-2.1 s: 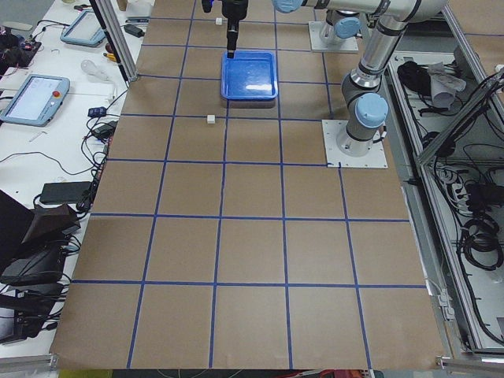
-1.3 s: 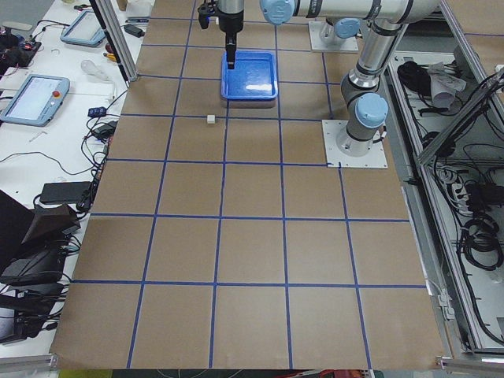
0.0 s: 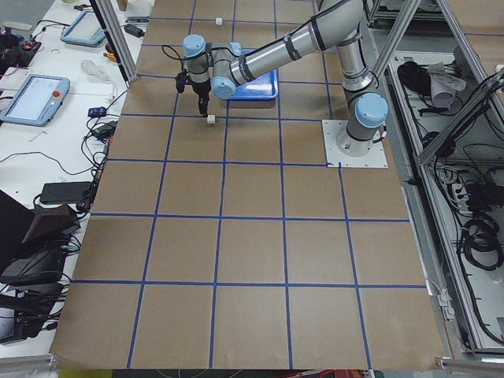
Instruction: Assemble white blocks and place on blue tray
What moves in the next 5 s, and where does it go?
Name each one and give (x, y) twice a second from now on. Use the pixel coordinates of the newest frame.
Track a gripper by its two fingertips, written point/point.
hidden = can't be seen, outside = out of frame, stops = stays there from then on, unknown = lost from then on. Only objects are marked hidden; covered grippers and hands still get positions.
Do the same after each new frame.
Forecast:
white block: (211, 119) (211, 119) (211, 119) (211, 119) (224, 101) (238, 81) (247, 69) (247, 71) (247, 74) (247, 76) hidden
robot's left gripper: (206, 117)/(207, 102) (209, 121)/(210, 106) (212, 125)/(213, 111) (212, 122)/(213, 116) (218, 103)/(218, 98) (238, 73)/(237, 67) (248, 73)/(247, 69) (249, 80)/(248, 75) (247, 81)/(246, 71) (239, 81)/(238, 68) (242, 85)/(241, 76)
robot's right gripper: outside outside outside outside outside outside outside outside outside (226, 13)/(212, 12) (224, 20)/(210, 18)

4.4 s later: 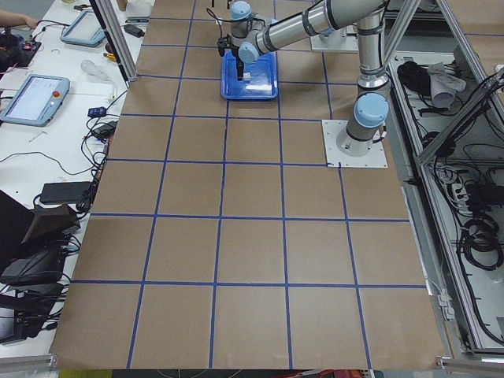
robot's left gripper: (240, 81)/(239, 68) (241, 84)/(240, 73) (243, 85)/(243, 85) stops
robot's right gripper: (228, 11)/(214, 9) (224, 18)/(209, 17) (224, 22)/(211, 21) (220, 23)/(214, 22) (222, 23)/(217, 23) (233, 39)/(227, 38) (239, 59)/(232, 59) (246, 67)/(239, 67) (248, 69)/(241, 69) stops

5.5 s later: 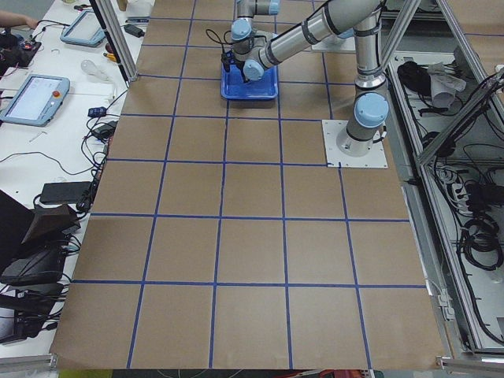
robot's left gripper: (246, 83)/(245, 83) (246, 83)/(246, 83) (246, 83)/(246, 83) (246, 83)/(246, 83) (247, 82)/(247, 82) (248, 82)/(248, 82) (249, 81)/(249, 81) (246, 78)/(246, 78) (238, 75)/(238, 75) (231, 77)/(231, 76) (224, 73)/(224, 65)
robot's right gripper: (248, 72)/(242, 72) (249, 74)/(243, 74) (255, 74)/(242, 74) (250, 68)/(233, 66) (236, 48)/(219, 46) (229, 24)/(214, 20) (226, 4)/outside outside outside outside outside

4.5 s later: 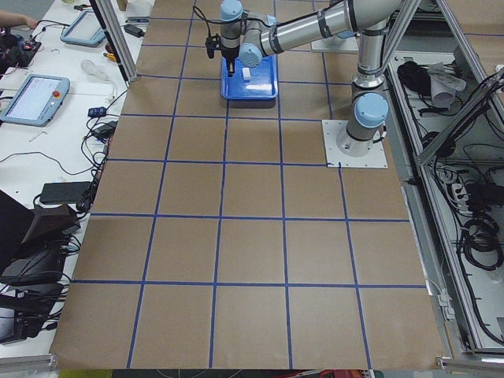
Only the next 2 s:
robot's left gripper: (230, 77)/(230, 76) (224, 73)/(224, 64) (227, 65)/(229, 49) (231, 63)/(232, 46) (231, 63)/(232, 46)

